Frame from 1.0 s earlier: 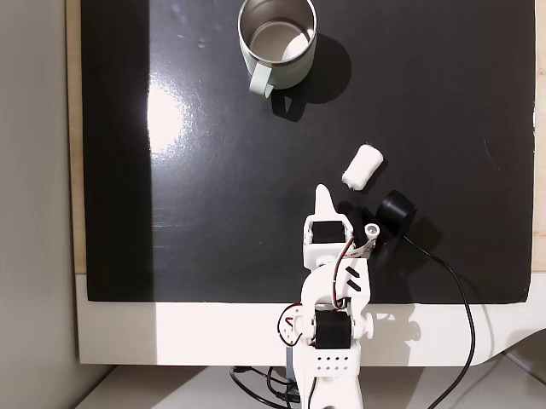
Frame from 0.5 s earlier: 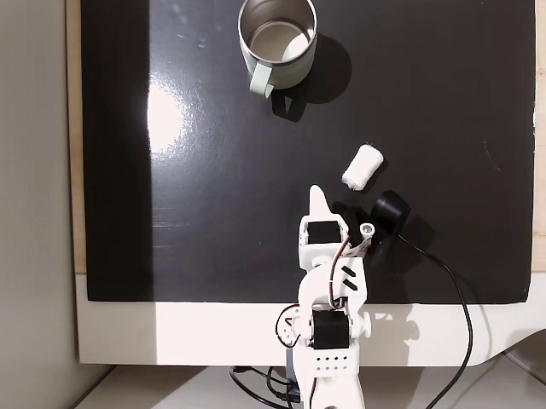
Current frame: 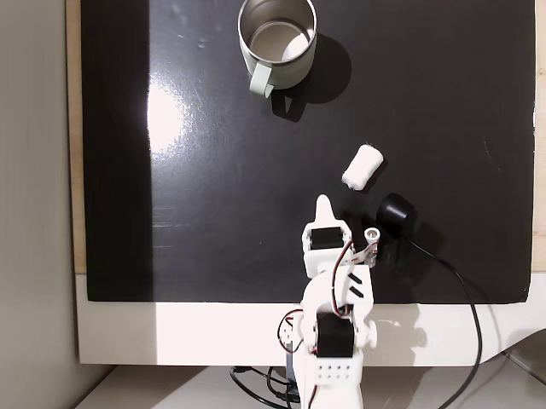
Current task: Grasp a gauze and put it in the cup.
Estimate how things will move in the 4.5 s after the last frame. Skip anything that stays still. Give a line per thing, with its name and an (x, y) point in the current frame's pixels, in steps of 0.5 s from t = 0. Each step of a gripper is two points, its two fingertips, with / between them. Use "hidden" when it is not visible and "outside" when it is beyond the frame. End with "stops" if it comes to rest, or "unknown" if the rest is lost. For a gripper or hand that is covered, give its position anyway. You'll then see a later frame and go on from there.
gripper: (321, 191)/(321, 191) (342, 203)/(357, 200) (390, 199)/(419, 183) (376, 186)/(408, 160) (363, 187)/(389, 164) (361, 184)/(366, 180) (352, 158)/(357, 154) (292, 103)/(299, 99) (264, 37)/(271, 33) (256, 22)/(263, 20)

